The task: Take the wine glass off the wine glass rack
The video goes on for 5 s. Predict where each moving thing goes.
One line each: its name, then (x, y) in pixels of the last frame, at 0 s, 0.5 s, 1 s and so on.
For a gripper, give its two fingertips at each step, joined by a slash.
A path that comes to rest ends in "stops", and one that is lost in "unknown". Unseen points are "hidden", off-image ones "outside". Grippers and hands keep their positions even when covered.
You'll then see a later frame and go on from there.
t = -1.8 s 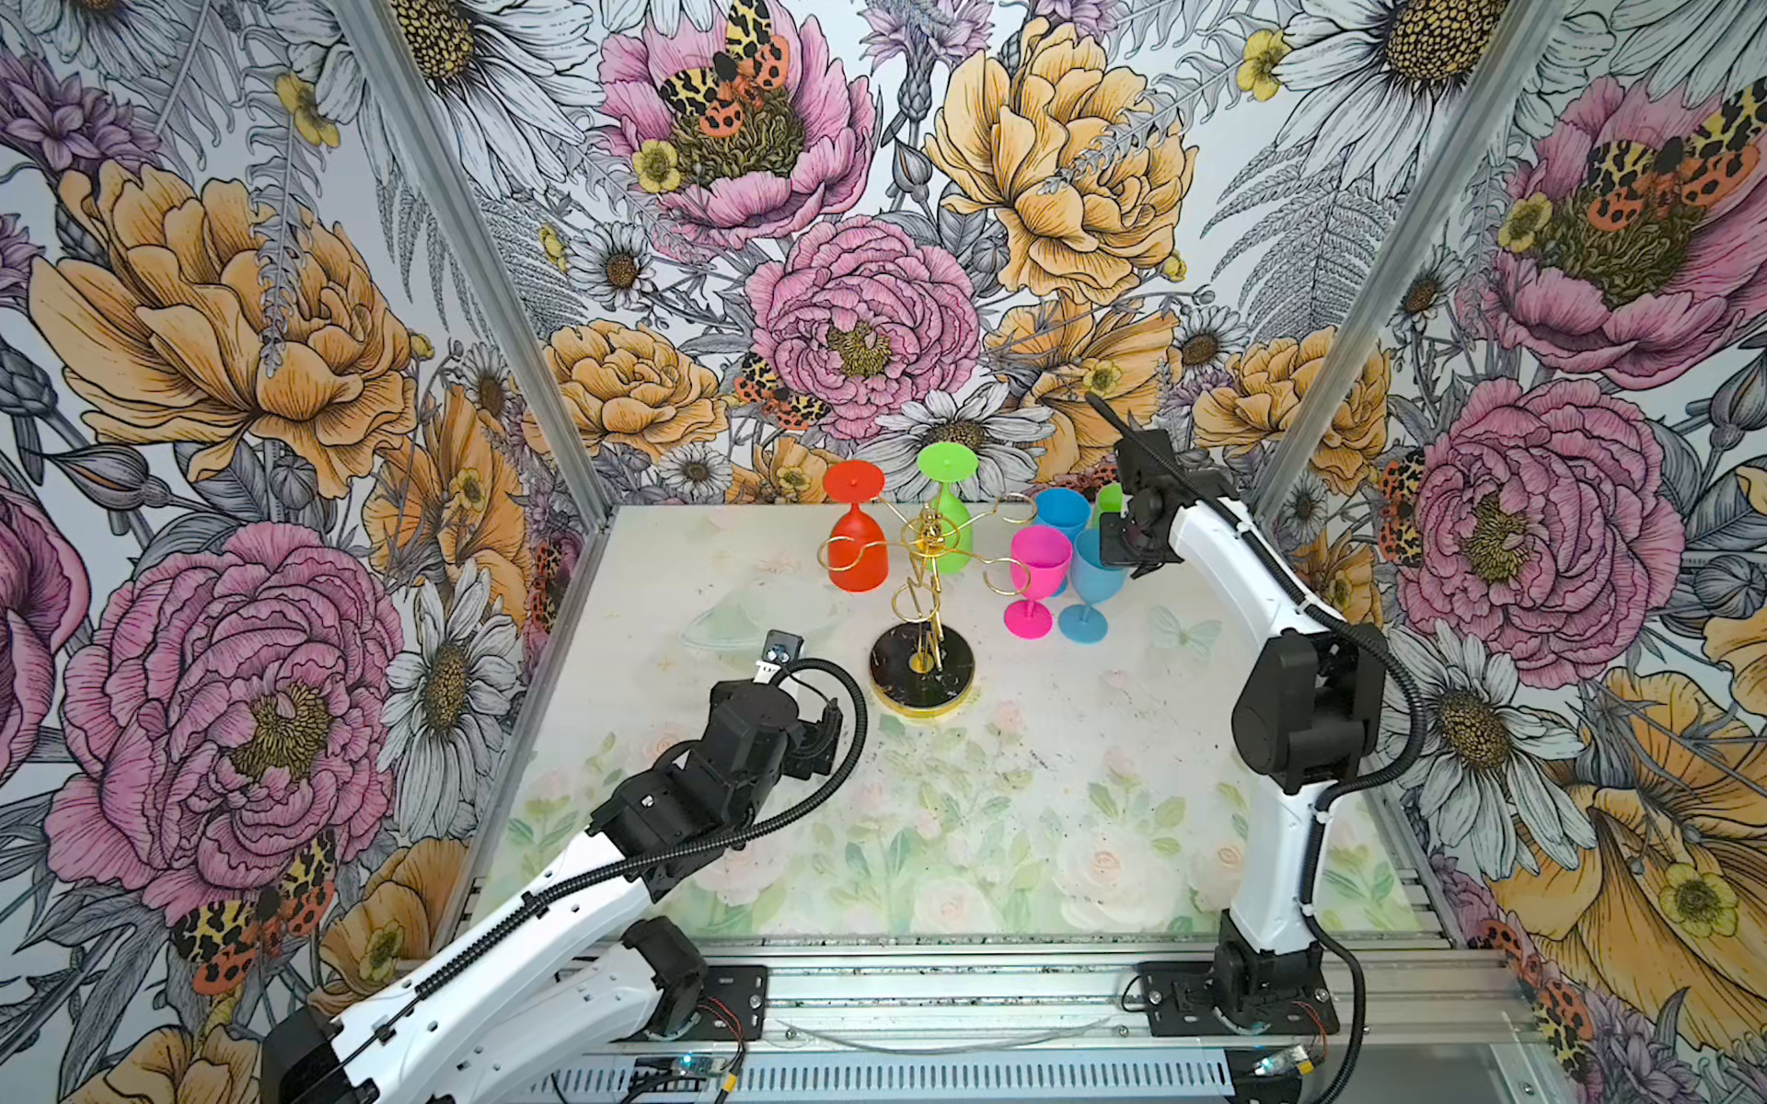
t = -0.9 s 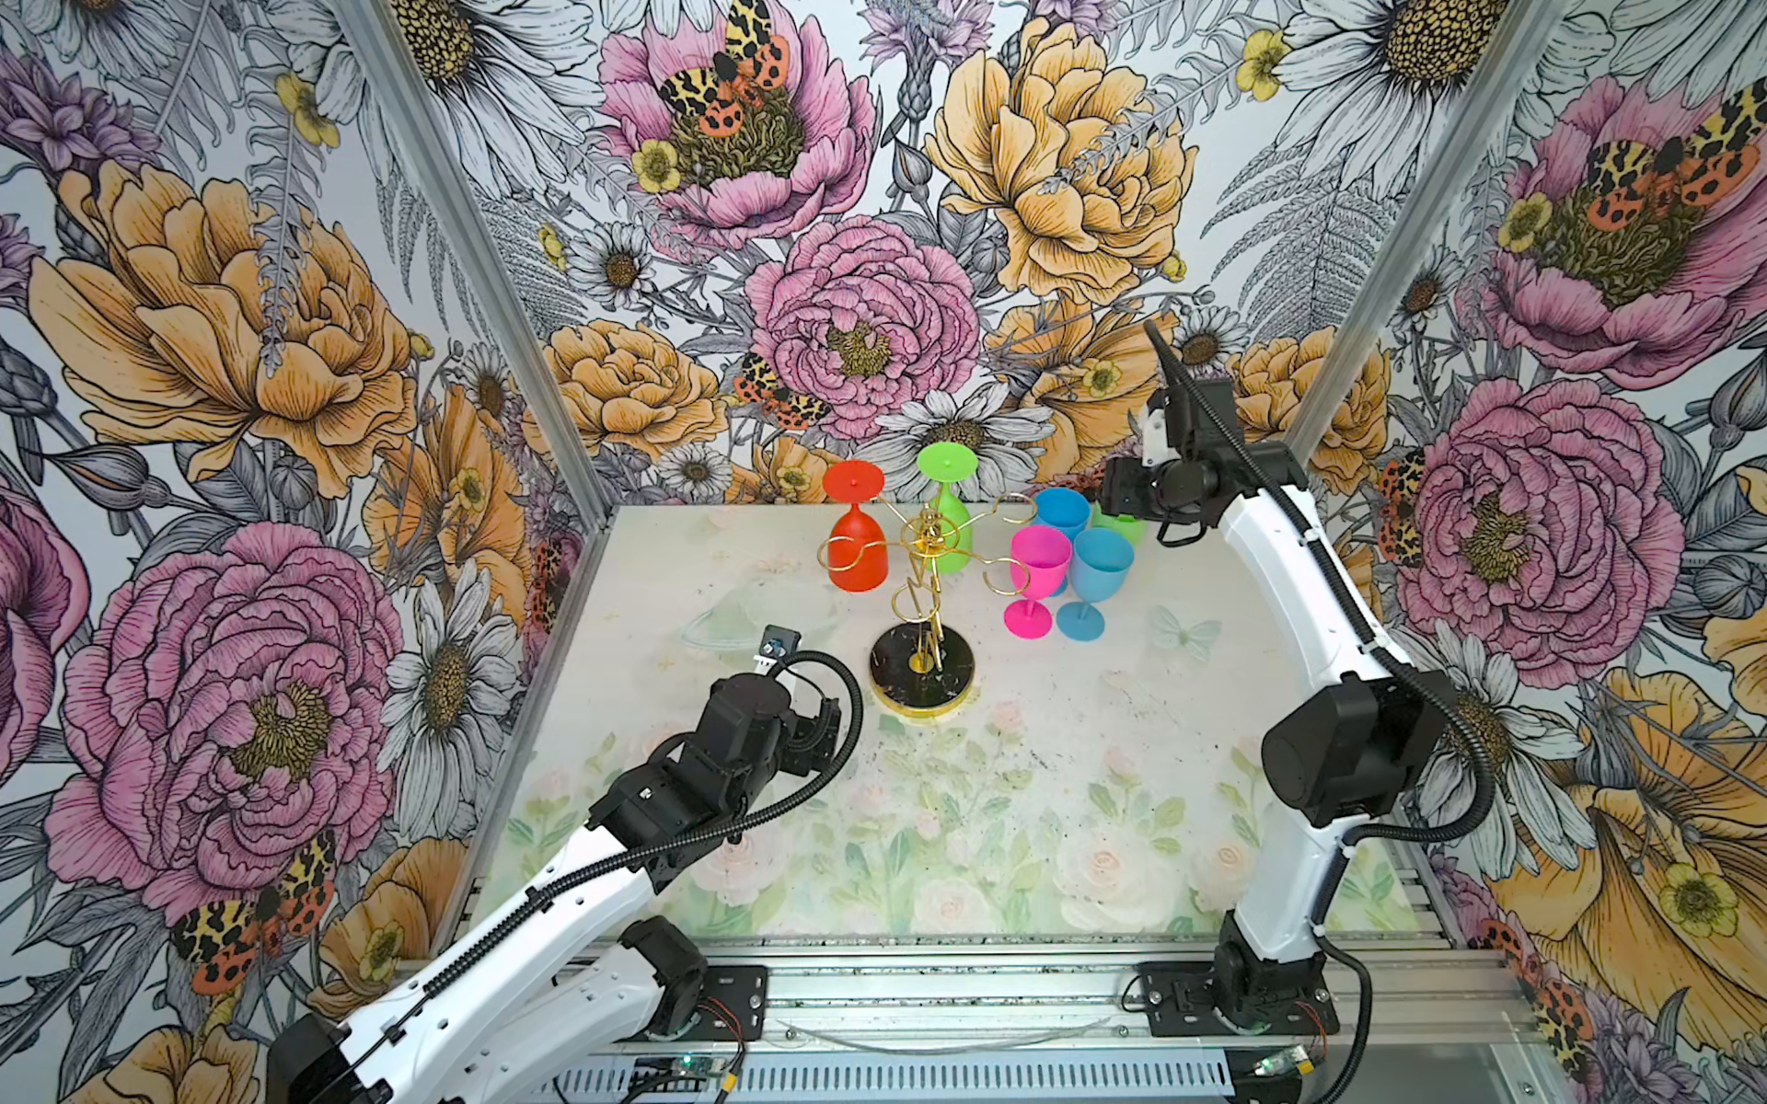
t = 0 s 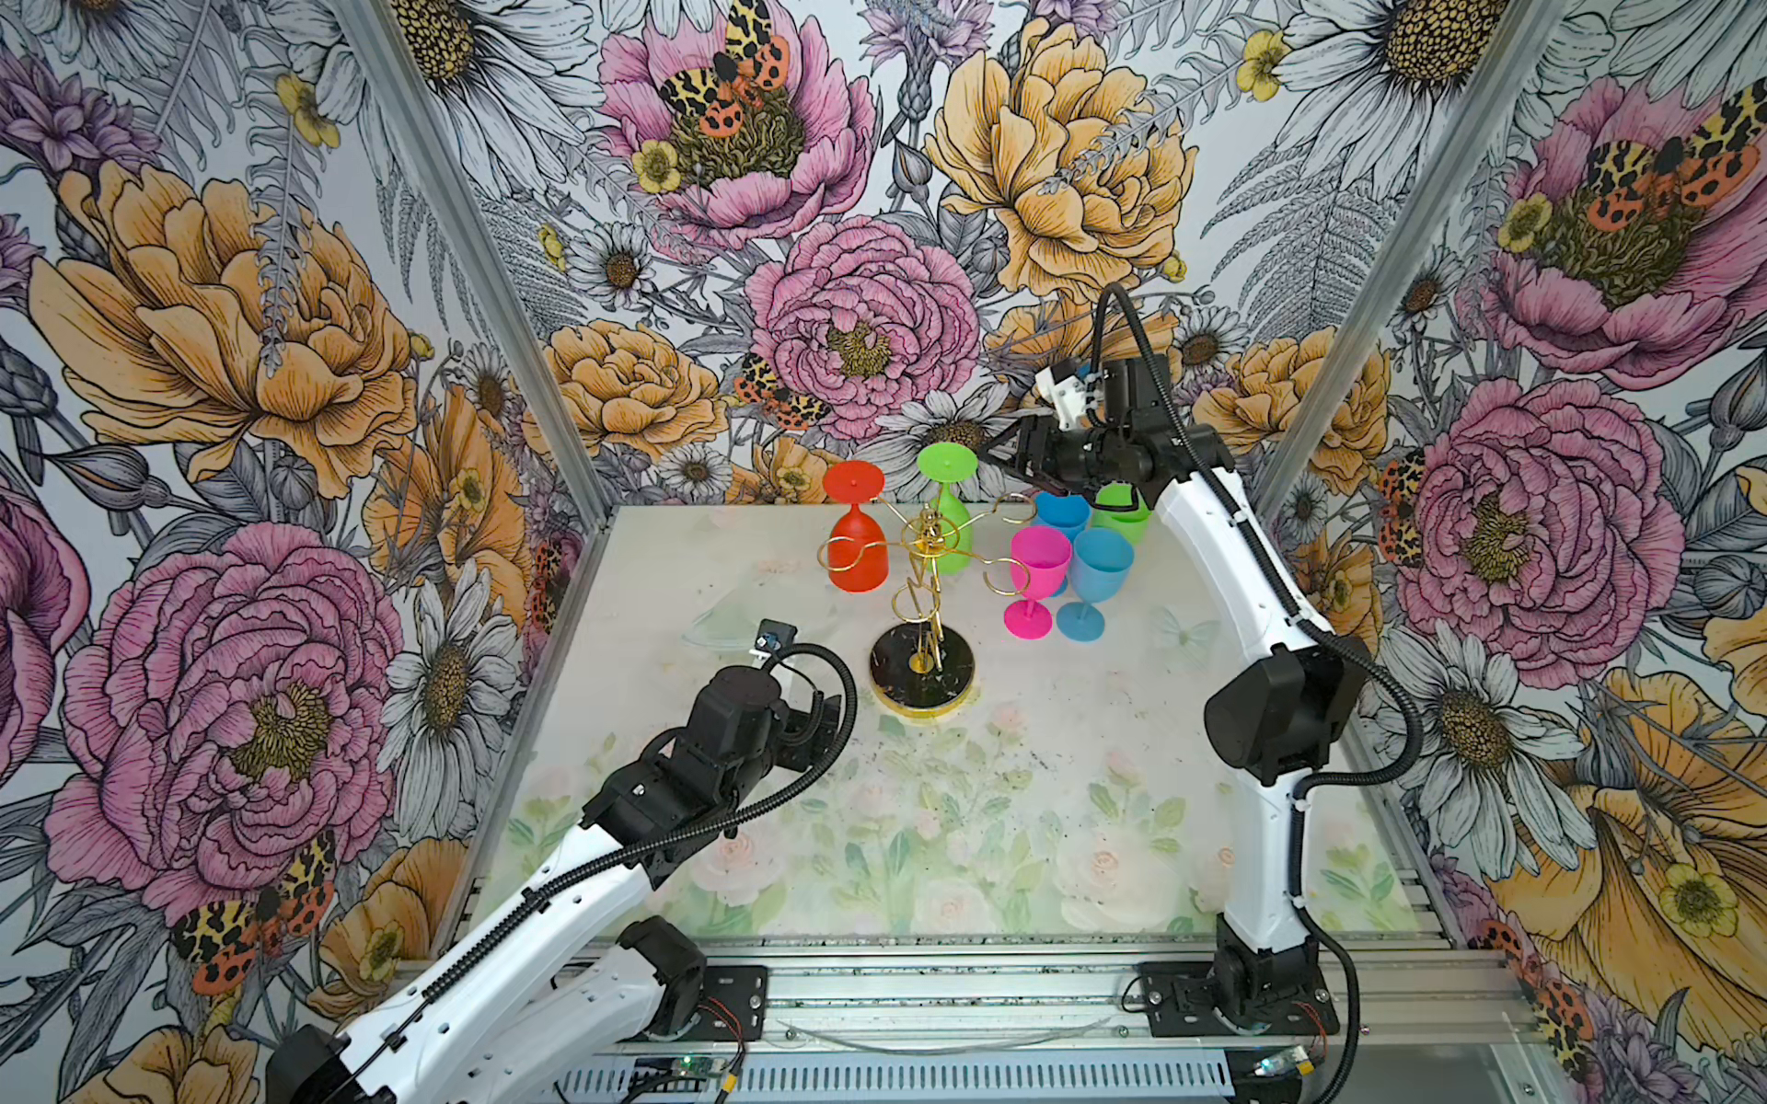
green plastic wine glass: (941, 513) (941, 513) (941, 513) (941, 513) (953, 497) (957, 488) (954, 489) (952, 499) (973, 492) (1036, 474) (1070, 530)
robot's left gripper: (762, 681)/(837, 701) (762, 681)/(837, 701) (761, 679)/(837, 700) (761, 679)/(837, 699) (761, 679)/(837, 699) (761, 679)/(837, 699) (760, 679)/(837, 699) (760, 679)/(837, 699) (759, 677)/(836, 697) (761, 671)/(838, 687) (813, 652)/(879, 664)
robot's right gripper: (984, 450)/(1008, 465) (973, 447)/(992, 461) (961, 450)/(975, 462) (963, 453)/(968, 458) (964, 442)/(966, 443) (964, 443)/(965, 444) (951, 447)/(952, 448) (957, 458)/(958, 459) (978, 454)/(979, 455) (1036, 425)/(1037, 425) (1105, 491)/(1106, 491)

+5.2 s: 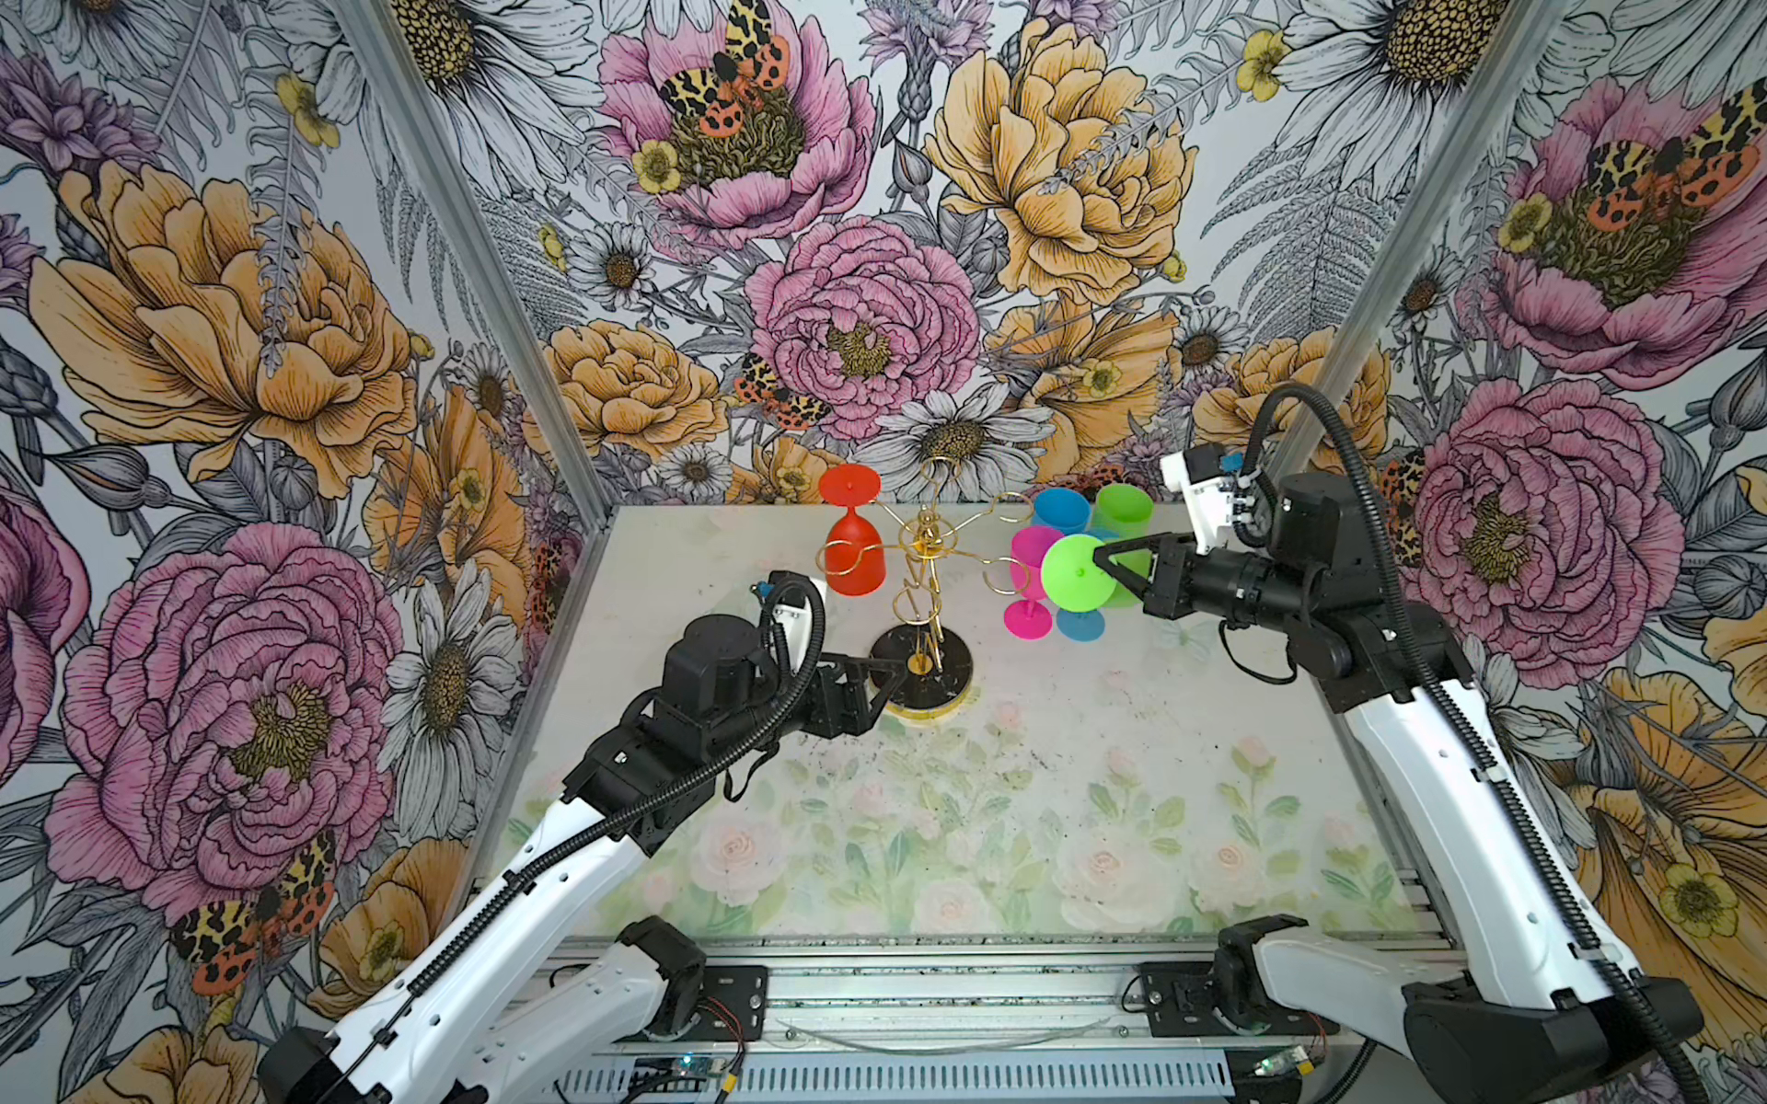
green plastic wine glass: (1077, 571) (997, 665) (975, 654) (971, 655) (966, 657) (969, 673) (980, 715) (982, 707) (990, 719) (987, 720) (975, 721)
robot's left gripper: (848, 661)/(903, 669) (903, 680)/(931, 679) (934, 673)/(947, 674) (954, 670)/(960, 671) (957, 669)/(958, 669) (958, 687)/(959, 687) (981, 748)/(983, 750) (984, 803)/(985, 807) (974, 810)/(975, 814) (951, 799)/(951, 803) (925, 792)/(923, 795)
robot's right gripper: (1096, 554)/(1097, 553) (1010, 643)/(1010, 643) (991, 630)/(992, 630) (983, 631)/(983, 631) (981, 635)/(981, 634) (981, 641)/(988, 633) (1027, 600)/(1038, 604) (1034, 623)/(1045, 635) (1027, 637)/(1042, 655) (1025, 650)/(1039, 666) (1025, 676)/(1035, 686)

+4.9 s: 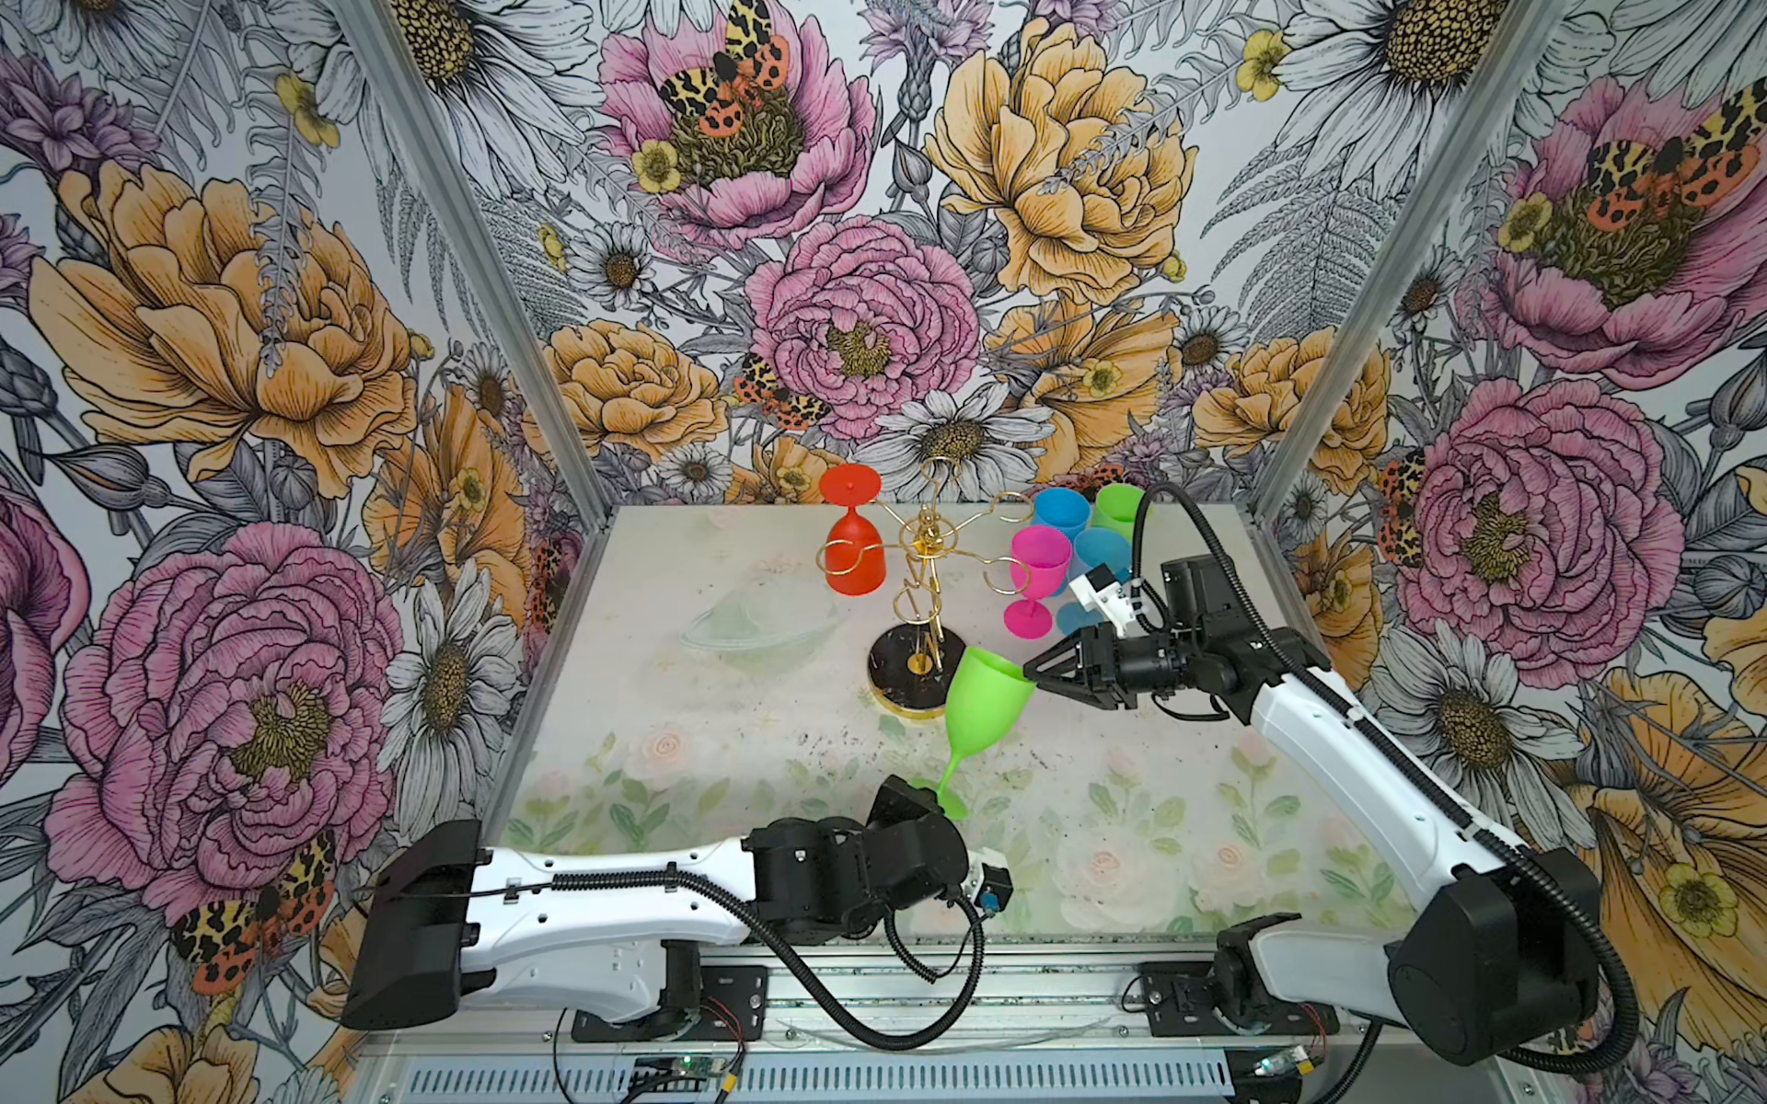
green plastic wine glass: (975, 720) (977, 726) (985, 714) (994, 703) (1028, 665) (1044, 628) (1034, 623) stops
robot's left gripper: (930, 792)/(929, 795) (923, 785)/(921, 787) (915, 783)/(914, 785) (927, 771)/(902, 804) (927, 724)/(950, 791) (839, 664)/(918, 704) (798, 666)/(880, 692) (796, 662)/(879, 687) (773, 660)/(857, 676) (768, 658)/(851, 665) (745, 614)/(818, 602)
robot's right gripper: (1025, 671)/(1036, 682) (1019, 693)/(1028, 700) (1020, 706)/(1022, 708) (1026, 694)/(1028, 694) (1083, 646)/(1084, 646) (1095, 608)/(1096, 608) (1071, 598)/(1072, 598) (1067, 607)/(1069, 607) (1059, 602)/(1069, 601) (1048, 590)/(1078, 587) (1065, 589)/(1117, 590)

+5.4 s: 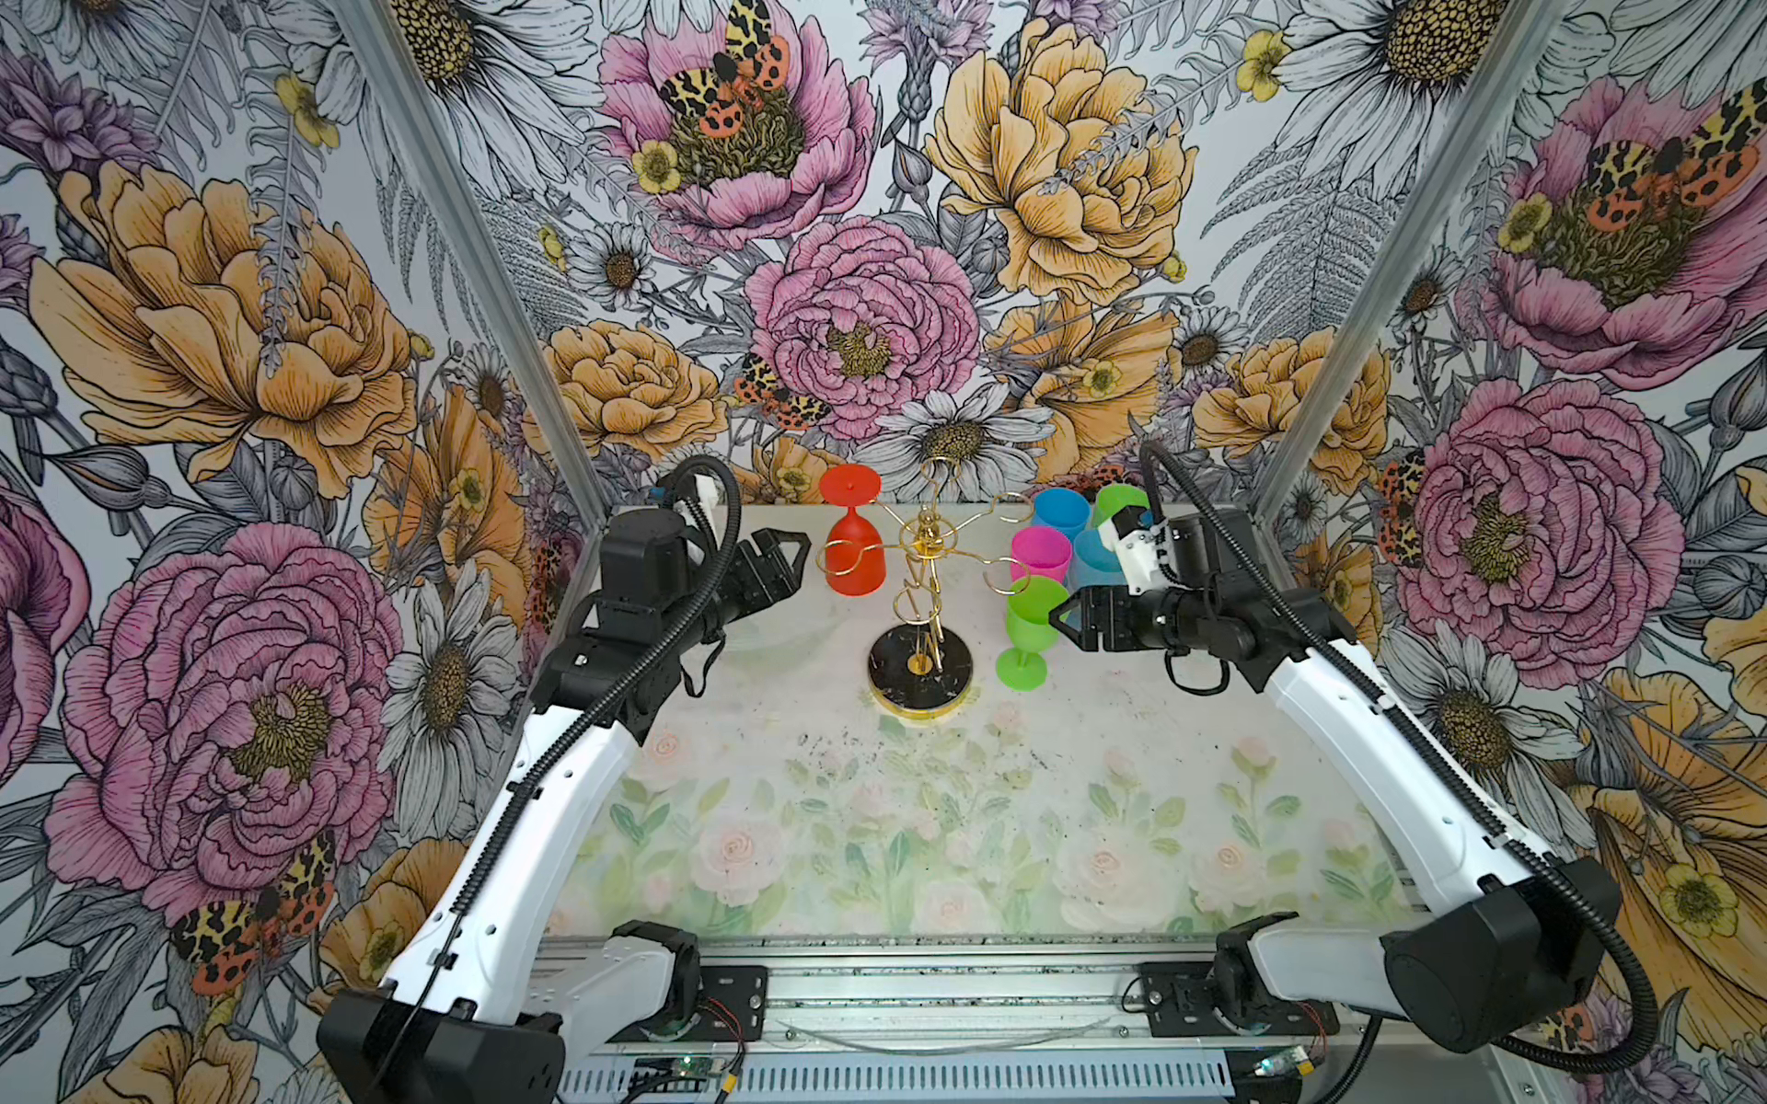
red plastic wine glass: (853, 533) (853, 533) (853, 533) (853, 533) (854, 533) (854, 528) (851, 519) (853, 519) (870, 513) (880, 506) (889, 497)
robot's left gripper: (758, 563)/(807, 541) (795, 518)/(820, 495) (811, 500)/(828, 480) (821, 497)/(834, 482) (826, 491)/(837, 478) (831, 487)/(836, 480) (835, 481)/(837, 479) (840, 479)/(841, 477) (853, 476)/(854, 474) (866, 463)/(867, 461) (873, 458)/(874, 456)

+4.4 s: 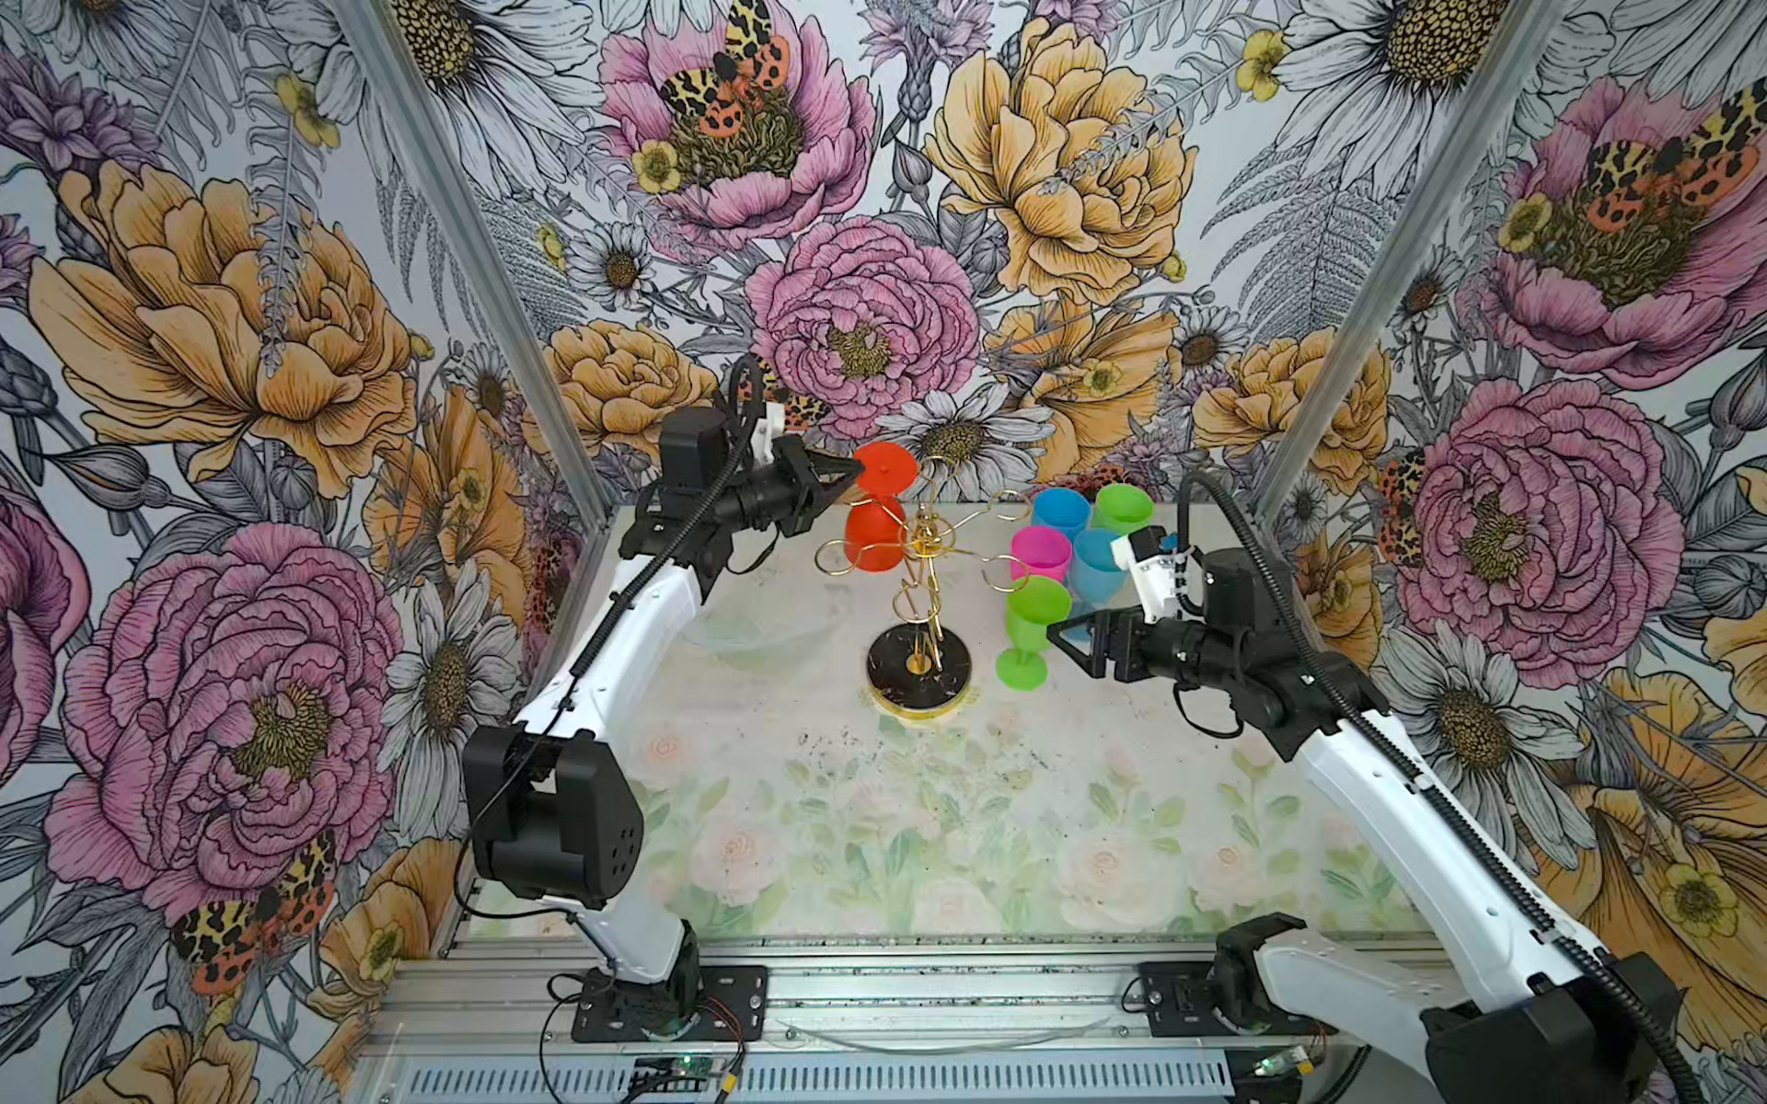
red plastic wine glass: (878, 508) (887, 499) (869, 487) (819, 495) (764, 544) (762, 635) (837, 719) (967, 780) (995, 748) (1002, 725) (1002, 720)
robot's left gripper: (861, 468)/(862, 466) (872, 457)/(873, 455) (856, 442)/(857, 440) (808, 451)/(809, 449) (739, 499)/(740, 496) (775, 600)/(778, 598) (853, 697)/(855, 696) (993, 804)/(995, 807) (1029, 810)/(1030, 814) (1015, 810)/(1015, 814) (992, 802)/(991, 805)
robot's right gripper: (1050, 631)/(1087, 626) (1051, 633)/(1088, 629) (1050, 634)/(1087, 629) (1050, 634)/(1087, 630) (1050, 633)/(1087, 630) (1052, 626)/(1090, 627) (1050, 626)/(1090, 630) (1045, 646)/(1083, 653) (1048, 669)/(1088, 678) (1037, 651)/(1077, 658) (1024, 642)/(1063, 648)

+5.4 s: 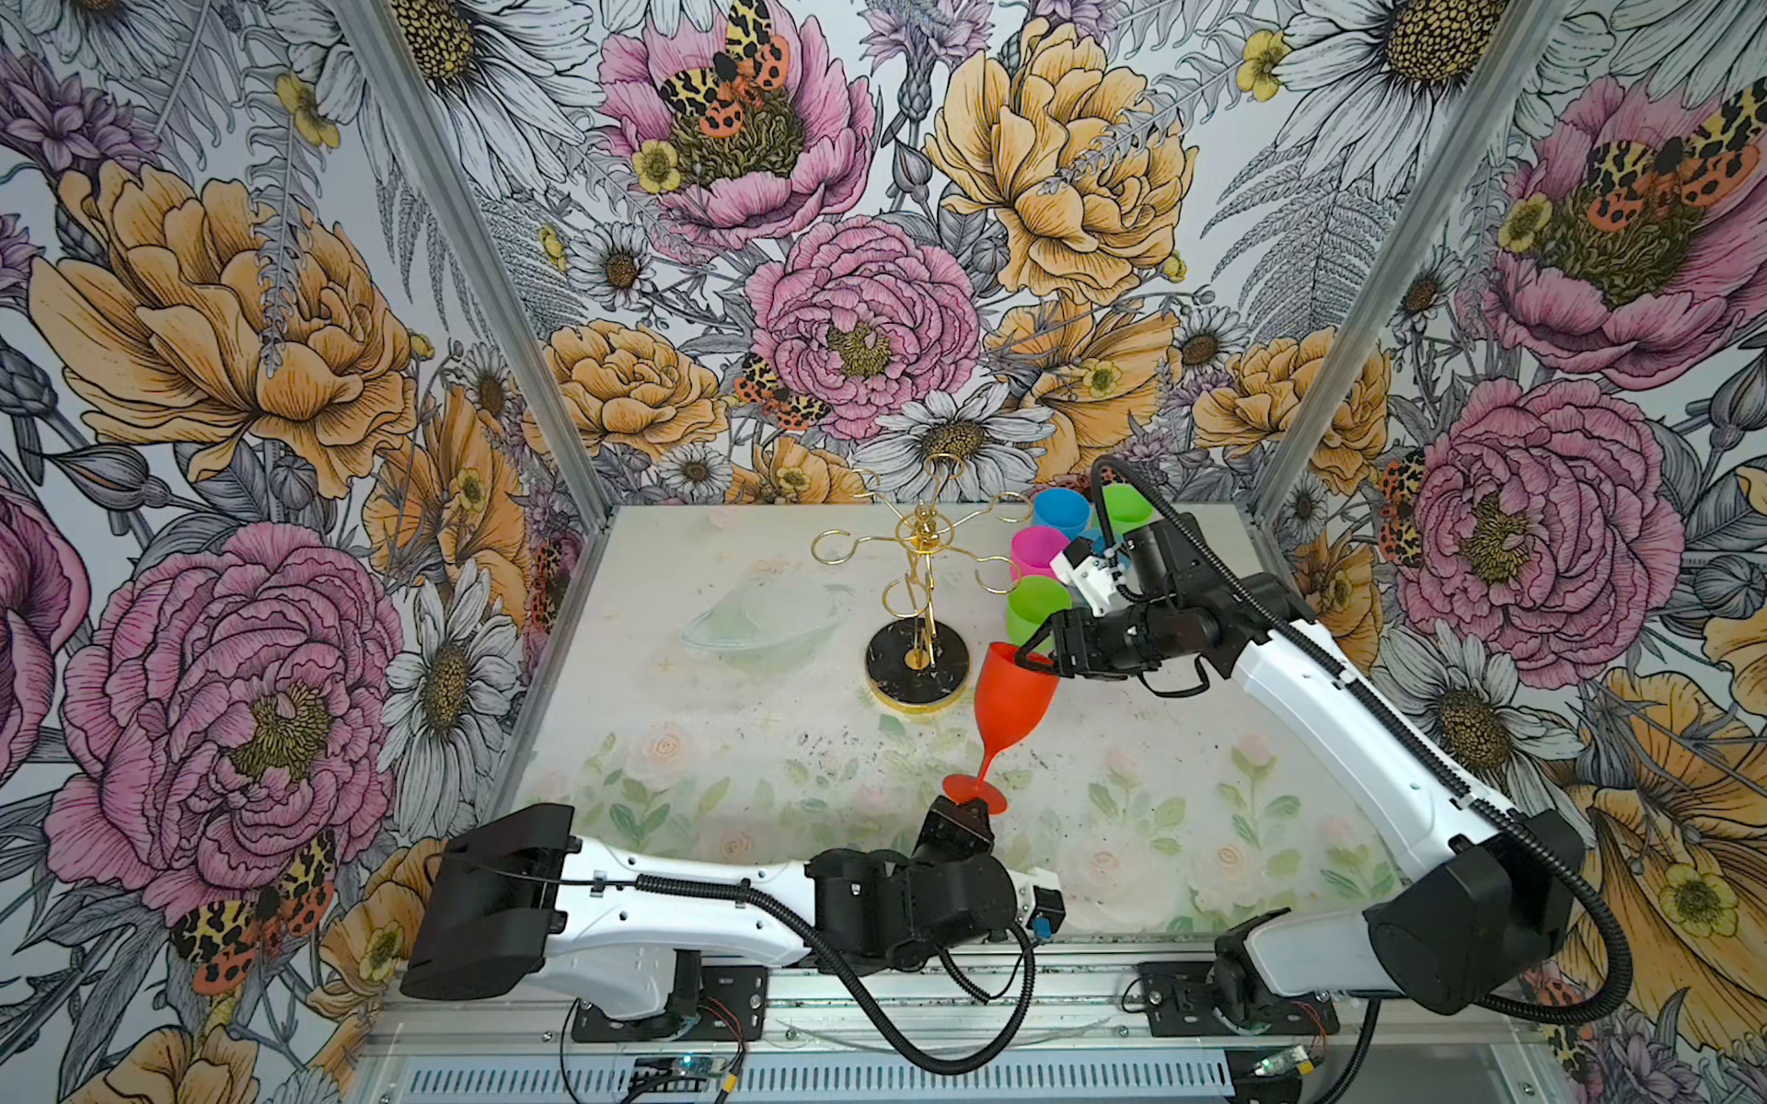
red plastic wine glass: (1002, 715) (996, 713) (989, 711) (988, 715) (999, 723) (1052, 698) (1115, 671) (1110, 649) (1096, 635) stops
robot's left gripper: (981, 801)/(980, 804) (962, 794)/(961, 797) (944, 786)/(942, 788) (940, 778)/(933, 784) (942, 765)/(923, 787) (923, 715)/(942, 774) (814, 666)/(885, 710) (784, 667)/(863, 701) (761, 673)/(841, 702) (746, 675)/(828, 702) (701, 657)/(786, 667)
robot's right gripper: (1018, 660)/(1049, 662) (1031, 671)/(1044, 671) (1033, 678)/(1038, 678) (1034, 683)/(1035, 683) (1046, 685)/(1047, 685) (1097, 667)/(1098, 667) (1160, 643)/(1161, 643) (1149, 621)/(1150, 621) (1138, 608)/(1139, 608) (1128, 606)/(1140, 606) (1127, 582)/(1186, 585)

